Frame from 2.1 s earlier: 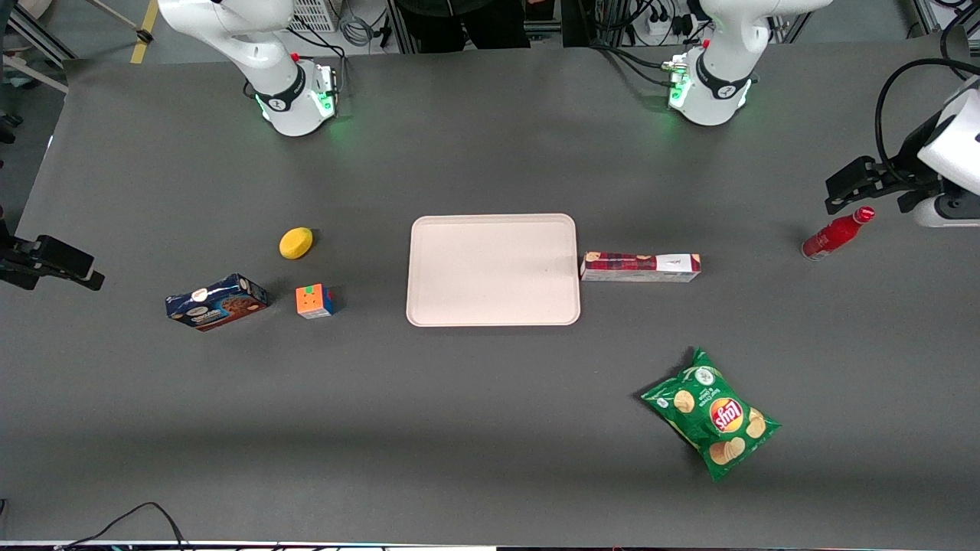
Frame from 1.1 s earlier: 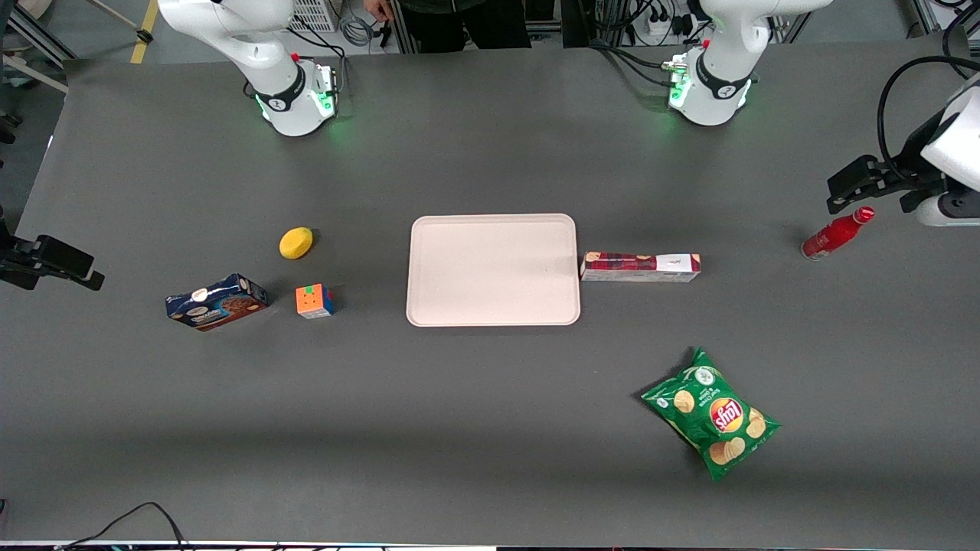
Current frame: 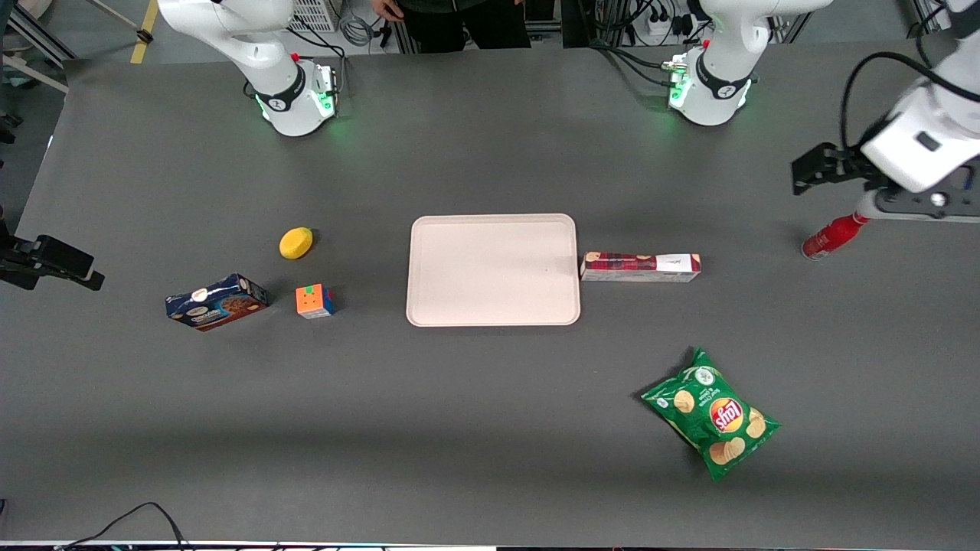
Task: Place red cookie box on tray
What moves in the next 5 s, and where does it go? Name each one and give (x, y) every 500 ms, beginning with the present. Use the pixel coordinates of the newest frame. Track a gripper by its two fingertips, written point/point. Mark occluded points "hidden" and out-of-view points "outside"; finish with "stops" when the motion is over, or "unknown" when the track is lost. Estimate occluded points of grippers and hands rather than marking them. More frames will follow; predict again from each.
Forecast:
gripper: (798, 188)/(865, 190) (790, 185)/(856, 188) (760, 172)/(811, 208) (708, 203)/(733, 250) (665, 212)/(678, 254) (645, 216)/(652, 257) (647, 222)/(653, 263) (649, 230)/(656, 269) (637, 230)/(642, 269) (632, 236)/(635, 274) (633, 247)/(634, 274)

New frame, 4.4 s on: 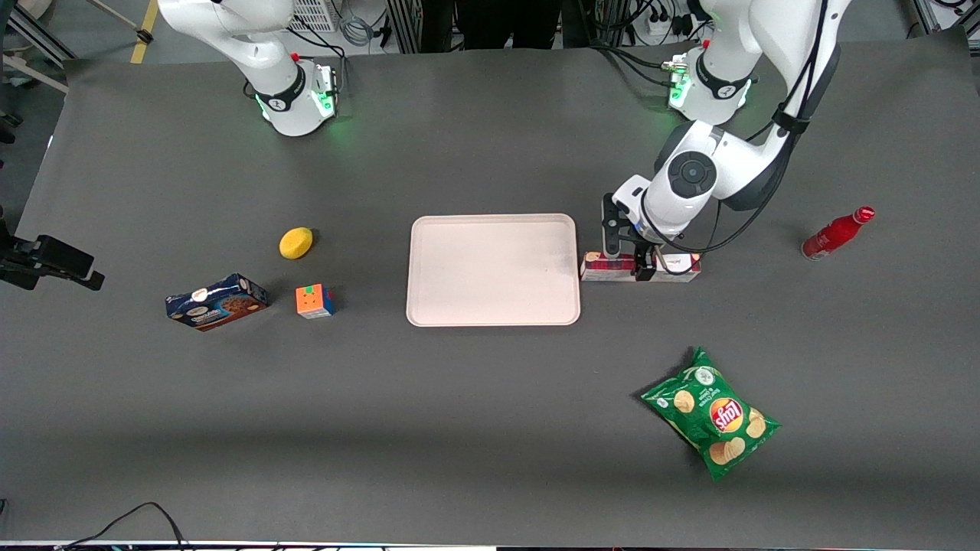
red cookie box: (642, 266) (642, 267) (643, 268) (673, 275) (710, 263) (662, 239) (606, 226) (572, 226) (557, 237) (550, 248) (553, 258)
gripper: (632, 235)/(635, 273) (634, 242)/(635, 275) (635, 264)/(636, 272) (664, 275)/(665, 282) (706, 261)/(708, 270) (660, 233)/(667, 239) (605, 209)/(614, 211) (541, 212)/(549, 212) (546, 230)/(553, 230) (542, 252)/(549, 252) (549, 268)/(556, 267)

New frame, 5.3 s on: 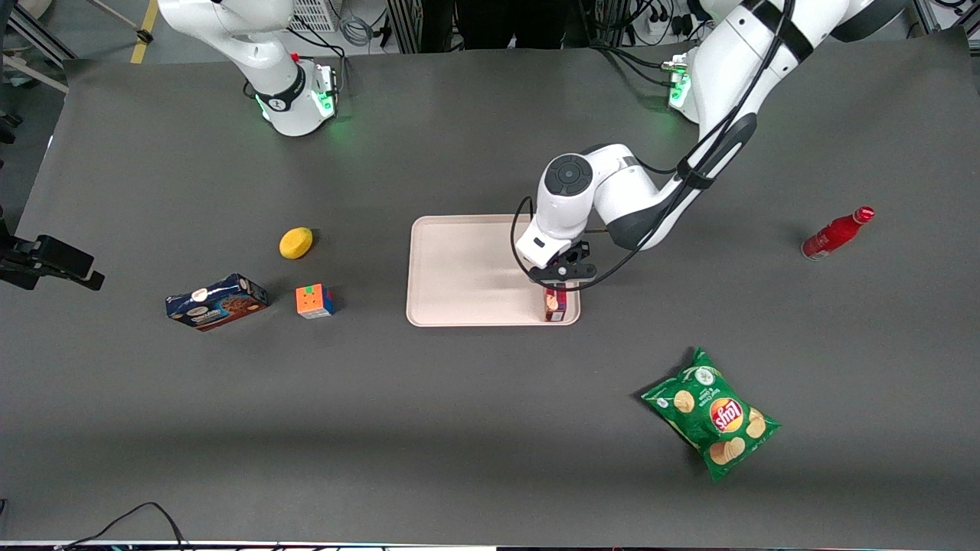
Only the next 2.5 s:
gripper: (549, 268)/(557, 268) (532, 268)/(570, 266) (537, 276)/(579, 273) (609, 260)/(661, 266) (761, 249)/(824, 254) (809, 226)/(875, 227)

